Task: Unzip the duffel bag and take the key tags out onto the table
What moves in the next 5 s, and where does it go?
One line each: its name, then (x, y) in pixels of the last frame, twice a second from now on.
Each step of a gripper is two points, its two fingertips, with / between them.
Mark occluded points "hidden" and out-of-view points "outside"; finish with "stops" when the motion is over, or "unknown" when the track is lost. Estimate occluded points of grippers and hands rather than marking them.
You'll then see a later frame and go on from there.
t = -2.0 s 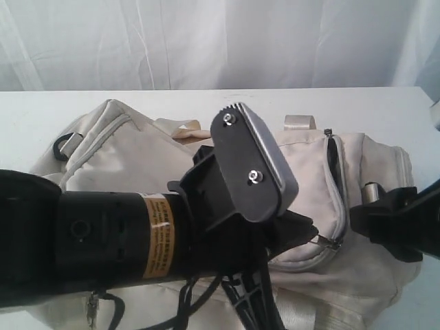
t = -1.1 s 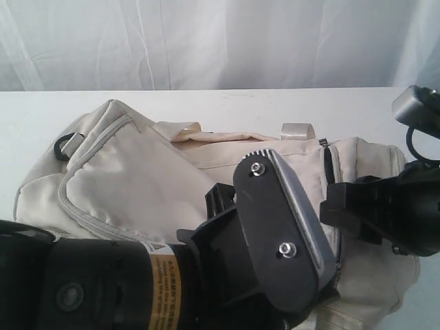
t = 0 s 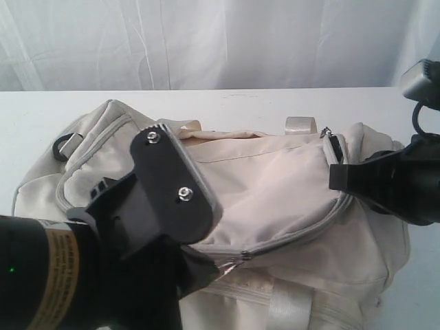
robot's left gripper: (213, 270)/(218, 276) (103, 276)/(107, 280) outside outside (10, 227)/(14, 234) outside (0, 210)/(4, 216) (10, 199)/(13, 205) (4, 176)/(8, 182) outside/(2, 162) (1, 138)/(7, 143)
robot's right gripper: (341, 178)/(344, 178) (344, 178)/(347, 178) (345, 177)/(348, 177) (326, 172)/(366, 163) (257, 231)/(283, 179) (200, 284)/(221, 214) (153, 272)/(174, 205) (90, 263)/(111, 204) (71, 245)/(73, 240) (73, 256)/(74, 250) (67, 258)/(69, 252)

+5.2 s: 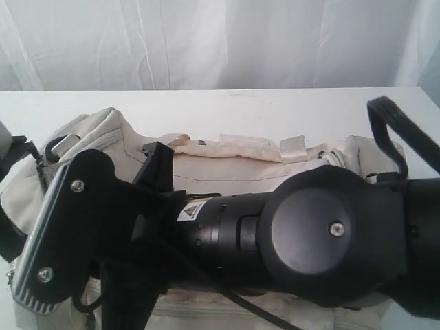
robot's left gripper: (17, 138)/(22, 143) (52, 130)/(57, 134) (35, 124)/(40, 129) (21, 111)/(26, 115) (46, 116)/(50, 120) (55, 119)/(59, 124) (59, 121)/(63, 126) (62, 127)/(67, 131) (49, 120)/(54, 125) (36, 115)/(40, 120) (18, 109)/(23, 113)
robot's right gripper: (68, 258)/(69, 253) (80, 232)/(81, 227) (109, 233)/(115, 221) (187, 317)/(198, 268) (149, 261)/(170, 212) (120, 265)/(130, 242) outside/(138, 328) outside outside outside outside/(377, 325)

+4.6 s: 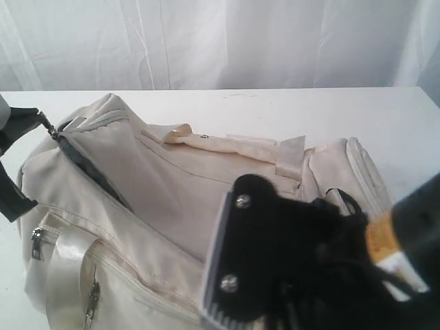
cream duffel bag: (205, 223) (208, 219) (210, 215) (213, 212) (239, 206) (254, 207) stops
robot's left gripper: (30, 112)/(35, 117) (17, 109)/(22, 113) (17, 110)/(22, 114) (28, 112)/(33, 116) (72, 146)/(76, 150) (82, 151)/(86, 155) (91, 156)/(95, 161) (98, 160)/(102, 165) (88, 141)/(92, 146) (119, 125)/(122, 129) (126, 120)/(129, 125)
robot's right gripper: outside/(259, 323) outside outside/(344, 323) (354, 235)/(364, 230) (407, 172)/(418, 174) (318, 133)/(386, 131) (203, 195)/(245, 155) (174, 213)/(203, 165) (138, 194)/(139, 191) (153, 175)/(154, 173) (155, 174)/(157, 171)

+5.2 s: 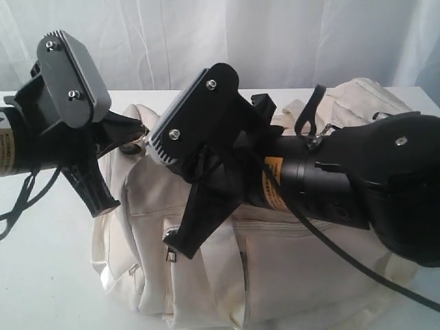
cream duffel bag: (256, 206) (245, 203) (242, 201) (242, 201) (242, 207) (242, 211) (242, 213) (242, 214) (235, 211) (225, 205) (225, 205)
robot's left gripper: (129, 123)/(133, 128) (79, 101)/(84, 105) (85, 78)/(89, 82) (76, 73)/(81, 77) (100, 95)/(105, 100) (118, 120)/(121, 123) (120, 130)/(122, 133) (118, 125)/(120, 128) (59, 95)/(62, 97) (47, 89)/(50, 92) (60, 90)/(63, 92)
robot's right gripper: (165, 167)/(168, 163) (144, 195)/(166, 155) (115, 171)/(133, 137) (114, 144)/(115, 142) (115, 188)/(117, 186) (108, 233)/(110, 231) (112, 229)/(114, 226) (113, 227)/(115, 225) outside outside (119, 235)/(138, 189)

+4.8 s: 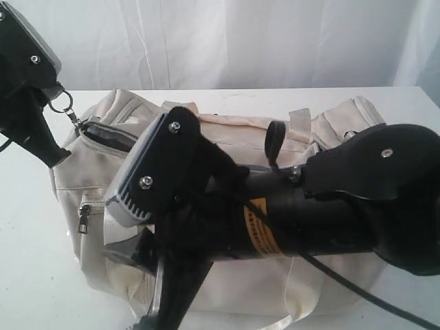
cream duffel bag: (225, 205) (225, 205) (226, 205) (227, 205) (227, 205) (231, 205) (236, 206) (244, 203) (252, 203) (255, 207) (253, 208)
robot's left gripper: (57, 87)/(59, 90) (51, 78)/(54, 80) outside (24, 153)/(61, 173) (39, 155)/(84, 182) (61, 176)/(102, 196) (84, 190)/(92, 194) (92, 176)/(99, 179) (136, 240)/(141, 244) (116, 181)/(143, 207) (89, 117)/(116, 164)
robot's right gripper: (101, 264)/(120, 224) (114, 203)/(134, 160) (85, 266)/(106, 221) (115, 166)/(145, 128) (304, 135)/(359, 114) (314, 214)/(372, 193) (355, 252)/(406, 227) (381, 213)/(393, 209) (408, 155)/(416, 155) (395, 90)/outside (245, 198)/(281, 166)

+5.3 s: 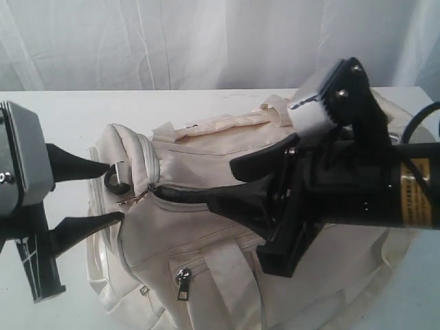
robot's left gripper: (105, 170)/(124, 218) (112, 189)/(123, 225) (119, 193)/(131, 226) (126, 174)/(138, 207) (134, 188)/(141, 206) (138, 186)/(140, 191) (130, 121)/(133, 126) (114, 113)/(119, 120) (131, 124)/(135, 132) (135, 127)/(139, 134) (123, 108)/(129, 114)
robot's right gripper: (202, 203)/(226, 171) (149, 242)/(170, 203) (163, 220)/(177, 199) (169, 212)/(171, 208) (168, 213)/(170, 210) (168, 213)/(170, 210) (167, 212)/(169, 210) (160, 211)/(161, 210) (165, 196)/(166, 195) (166, 196)/(167, 195) (176, 185)/(177, 184)

